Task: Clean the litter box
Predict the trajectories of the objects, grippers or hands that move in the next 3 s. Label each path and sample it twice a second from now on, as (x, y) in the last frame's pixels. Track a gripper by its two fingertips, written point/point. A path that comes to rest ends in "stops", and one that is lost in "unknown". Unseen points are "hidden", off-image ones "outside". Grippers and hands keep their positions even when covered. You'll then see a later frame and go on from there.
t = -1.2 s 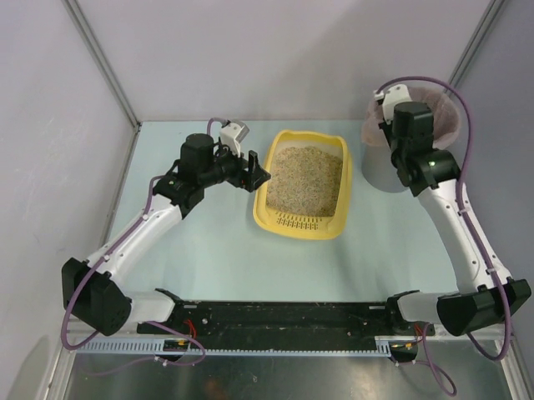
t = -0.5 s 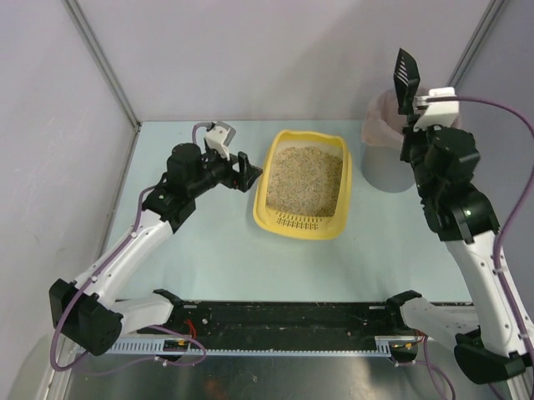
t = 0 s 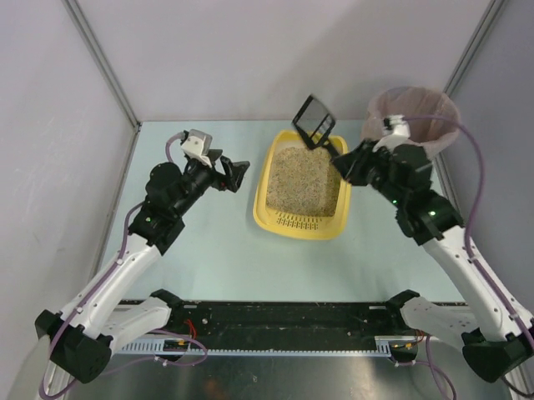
black slotted litter scoop: (318, 129) (323, 161) (314, 164) (311, 170) (310, 176) stops
robot's right gripper: (333, 159)/(335, 159) (326, 189)/(328, 190) (314, 187)/(315, 189) (307, 188)/(308, 190) (306, 192)/(310, 197) (302, 185)/(312, 193) (333, 170)/(346, 177)

